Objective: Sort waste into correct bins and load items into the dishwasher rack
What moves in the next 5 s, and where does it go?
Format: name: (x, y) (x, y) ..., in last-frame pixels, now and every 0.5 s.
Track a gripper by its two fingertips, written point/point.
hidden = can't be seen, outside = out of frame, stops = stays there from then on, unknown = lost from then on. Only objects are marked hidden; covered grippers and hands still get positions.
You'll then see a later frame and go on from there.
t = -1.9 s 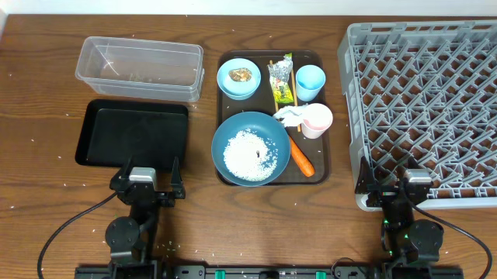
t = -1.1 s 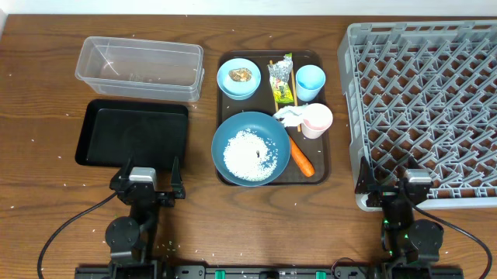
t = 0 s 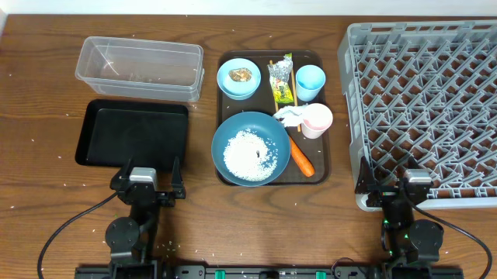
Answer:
large blue plate: (251, 149) (251, 149) (251, 149) (251, 149) (251, 149) (252, 146) (254, 140) (256, 135) (245, 130) (213, 128) (181, 125)
white rice: (249, 155) (249, 155) (249, 155) (249, 155) (249, 155) (250, 152) (252, 144) (254, 136) (243, 132) (210, 134) (178, 135)
left gripper: (130, 158)/(176, 157) (133, 151)/(180, 153) (147, 135)/(188, 146) (216, 122)/(217, 150) (264, 138)/(253, 165) (293, 148)/(276, 172) (291, 150)/(279, 167) (289, 152)/(281, 162) (274, 150)/(270, 155) (242, 140)/(238, 145) (210, 130)/(206, 136)

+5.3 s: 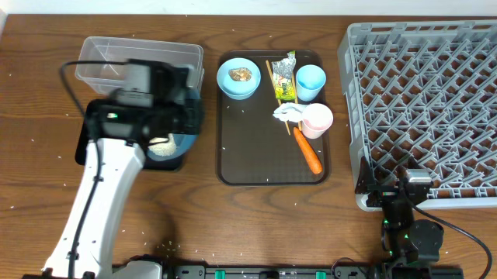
large blue plate: (162, 124) (154, 121) (142, 124) (136, 125) (136, 122) (137, 120) (156, 117) (205, 121) (182, 120) (105, 112) (100, 116)
white rice: (158, 136) (143, 146) (127, 153) (127, 150) stops
left gripper: (190, 124)/(186, 130) (173, 109)/(168, 113) (148, 108)/(144, 113) (137, 110)/(134, 114) (134, 107)/(130, 111) (136, 106)/(132, 110) (167, 111)/(163, 116) (233, 135)/(228, 140) (216, 134)/(213, 140) (144, 114)/(144, 121) (124, 114)/(122, 121)

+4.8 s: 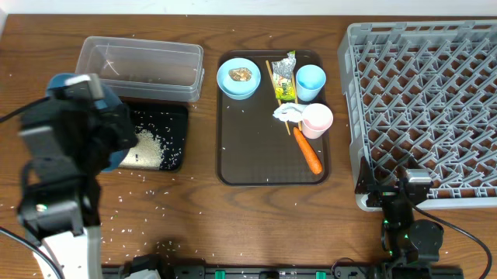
large blue plate: (89, 122) (117, 108) (130, 119) (161, 108) (215, 114) (253, 128) (255, 135) (256, 139) (256, 139) (256, 142) (255, 146)
left gripper: (126, 126)/(124, 133) (122, 97)/(118, 102) (127, 100)/(123, 105) (169, 98)/(165, 103) (244, 126)/(240, 131) (285, 148)/(279, 155) (290, 151)/(280, 162) (285, 129)/(272, 143) (265, 68)/(252, 87) (265, 82)/(255, 95) (262, 86)/(256, 95)

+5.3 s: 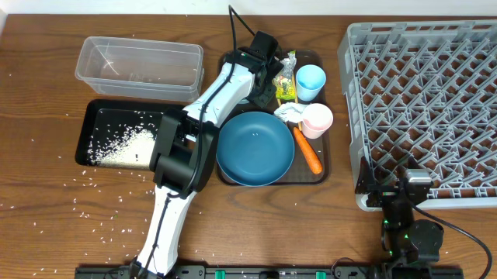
small light blue bowl: (240, 83) (219, 85) (194, 92) (173, 111) (159, 126) (150, 130) (143, 129) (136, 128) (153, 117) (184, 98) (216, 79)
brown mushroom: hidden hidden hidden (161, 122) (154, 131) hidden hidden hidden hidden hidden (120, 152)
left gripper: (261, 89)/(257, 95) (242, 86)/(238, 92) (218, 86)/(215, 92) (194, 100)/(192, 106) (178, 114)/(175, 120) (165, 120)/(161, 125) (154, 122)/(150, 127) (143, 124)/(139, 129) (160, 117)/(156, 122) (195, 103)/(191, 109) (231, 89)/(226, 95)

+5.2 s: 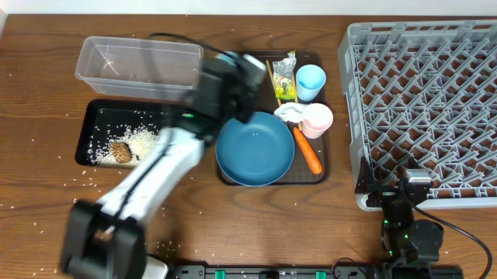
large blue plate: (255, 149) (255, 149) (255, 149) (255, 149) (254, 149) (253, 149) (251, 149) (233, 149) stops
small light blue bowl: (229, 71) (236, 83) (256, 83) stops
orange carrot: (308, 150) (308, 150) (308, 150) (308, 150) (308, 150) hidden hidden hidden (311, 150) (310, 152) (293, 143)
pink cup: (316, 120) (316, 120) (316, 120) (316, 120) (316, 120) (316, 120) (316, 120) (315, 118) (316, 116) (314, 110) (313, 109)
left gripper: (245, 84)/(240, 90) (254, 95)/(248, 99) (264, 98)/(248, 109) (277, 109)/(258, 125) (300, 131)/(280, 153) (317, 145)/(296, 167) (325, 147)/(303, 171) (322, 142)/(301, 164) (319, 146)/(304, 157) (317, 153)/(305, 149) (300, 147)/(288, 140)

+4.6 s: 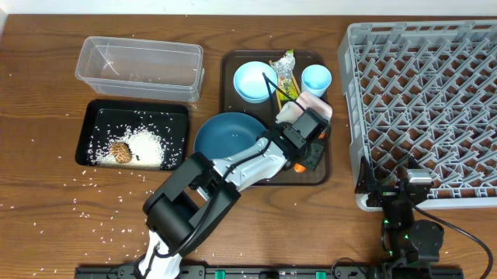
orange carrot: (310, 152) (289, 141) (171, 135) (150, 142) (161, 144) (167, 143) stops
pink cup: (313, 109) (313, 109) (313, 109) (313, 109) (313, 109) (313, 109) (313, 109) (314, 110) (311, 105) (306, 94) (299, 83)
left gripper: (317, 154)/(305, 147) (296, 145)/(284, 138) (179, 132)/(167, 139) (156, 135)/(143, 142) (175, 106)/(168, 125) (236, 81)/(229, 109) (303, 101)/(285, 127) (316, 106)/(298, 130) (310, 97)/(297, 118) (301, 87)/(294, 105) (295, 80)/(290, 89)
right gripper: (363, 157)/(412, 157) (363, 157)/(412, 157) (363, 157)/(412, 157) (363, 157)/(412, 157) (363, 157)/(412, 157) (363, 157)/(412, 157) (363, 157)/(412, 157) (363, 157)/(412, 157) (362, 157)/(410, 156) (360, 157)/(408, 155) (364, 144)/(415, 139)

